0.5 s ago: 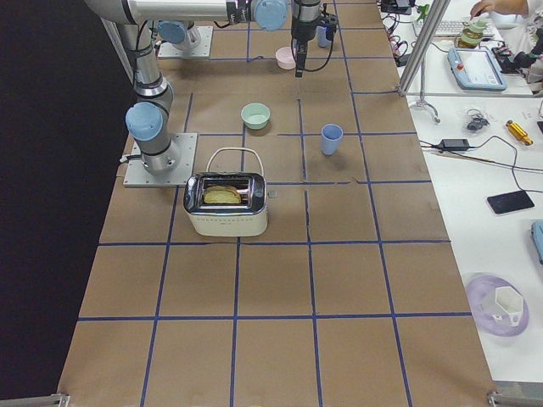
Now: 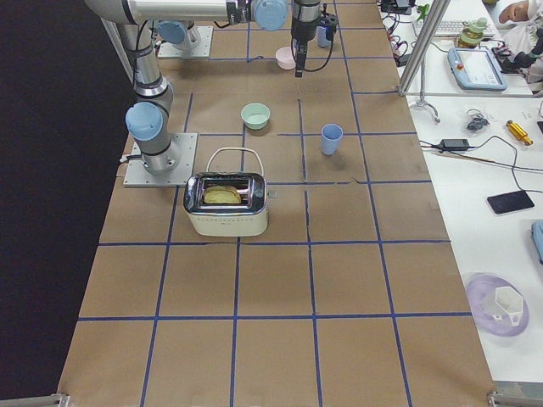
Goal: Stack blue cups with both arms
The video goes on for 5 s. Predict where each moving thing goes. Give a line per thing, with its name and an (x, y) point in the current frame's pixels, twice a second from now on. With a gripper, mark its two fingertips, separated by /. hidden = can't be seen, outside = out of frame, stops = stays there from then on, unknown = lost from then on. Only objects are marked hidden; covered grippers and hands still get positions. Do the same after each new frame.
blue cup: (331, 139) (331, 139) (331, 139) (331, 139) (330, 140) (330, 140) (330, 140) (330, 141) (329, 142) (324, 124) (316, 98)
blue cup: (324, 34) (324, 34) (324, 34) (324, 34) (324, 34) (324, 34) (325, 37) (326, 43) (328, 50) (328, 65) (327, 82)
right gripper: (299, 77)/(299, 73) (311, 86)/(311, 81) (324, 94)/(324, 89) (331, 109)/(331, 102) (334, 128)/(333, 119) (337, 147)/(336, 135) (337, 149)/(336, 139) (336, 147)/(335, 140) (335, 146)/(334, 140) (328, 126)/(328, 121) (320, 99)/(320, 94)
left gripper: outside outside outside outside outside (328, 37)/(327, 29) (329, 41)/(328, 33) (330, 46)/(329, 39) (331, 51)/(331, 45) (331, 65)/(331, 59) (331, 81)/(330, 76)

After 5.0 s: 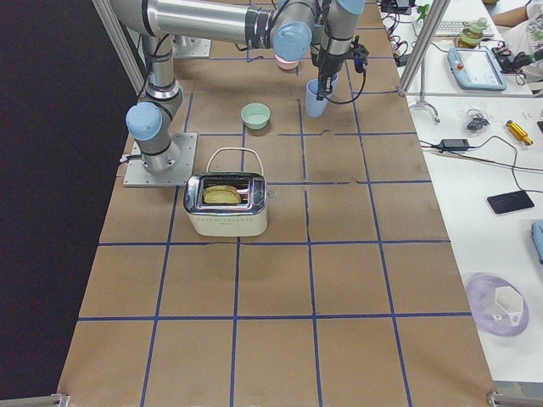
blue cup: (316, 98) (322, 86) (328, 74) (335, 61) (335, 61) (334, 61) (333, 62) (330, 65) (329, 69) (329, 72) (328, 76)
right gripper: (320, 99)/(320, 94) (325, 86)/(325, 82) (330, 74)/(330, 69) (335, 61)/(335, 56) (335, 59)/(335, 55) (334, 59)/(334, 55) (332, 60)/(333, 55) (330, 62)/(331, 58) (323, 64)/(325, 60) (316, 66)/(318, 61) (308, 68)/(310, 62)

